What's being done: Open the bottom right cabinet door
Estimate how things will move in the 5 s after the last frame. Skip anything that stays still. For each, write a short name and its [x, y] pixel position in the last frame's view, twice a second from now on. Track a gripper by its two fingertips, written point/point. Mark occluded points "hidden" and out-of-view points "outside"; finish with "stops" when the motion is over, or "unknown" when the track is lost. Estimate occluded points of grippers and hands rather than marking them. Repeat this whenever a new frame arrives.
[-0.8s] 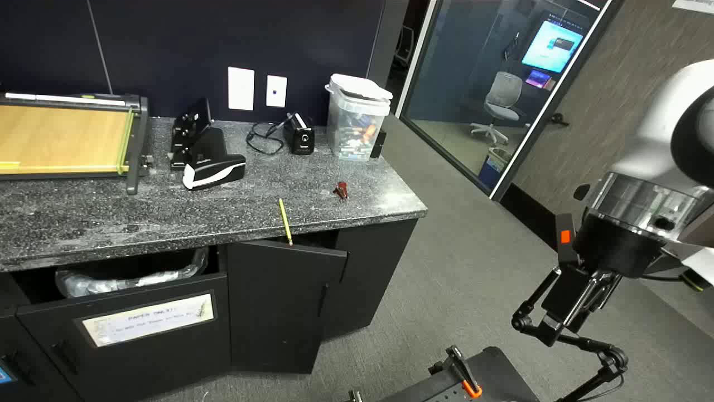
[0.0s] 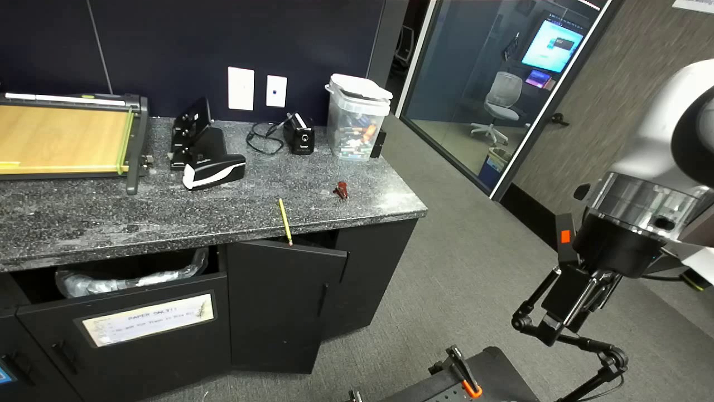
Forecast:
gripper: [570, 327]/[545, 339] [516, 326]/[480, 342] [439, 320]/[399, 336] [424, 277]/[392, 286] [404, 265]/[378, 272] [391, 285]/[367, 292] [384, 289]/[361, 294] [377, 289]/[354, 293] [369, 269]/[347, 272] [354, 266]/[334, 269] [344, 267]/[336, 268]

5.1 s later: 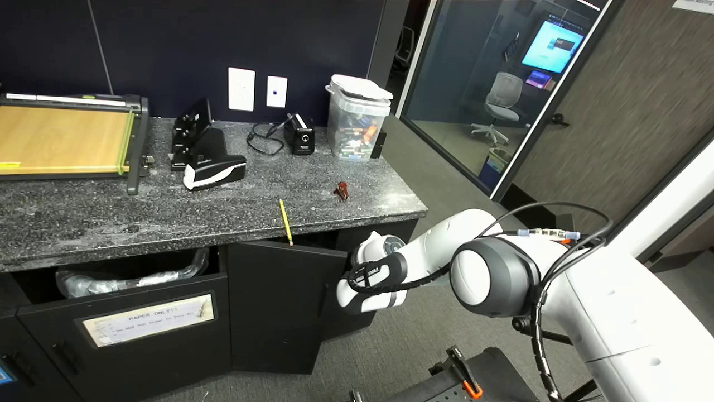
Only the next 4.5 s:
black cabinet door: [361, 278] [361, 278] [361, 278] [363, 282] [365, 286] [367, 291] [371, 295] [374, 297] stops
gripper: [344, 267]/[338, 268] [345, 271]/[342, 272] [347, 273]/[344, 273] [355, 280]/[351, 281] [358, 284]/[355, 284] [370, 293]/[366, 294] [376, 297]/[373, 298] [397, 303]/[384, 305] [422, 290]/[401, 293] [441, 274]/[418, 275]

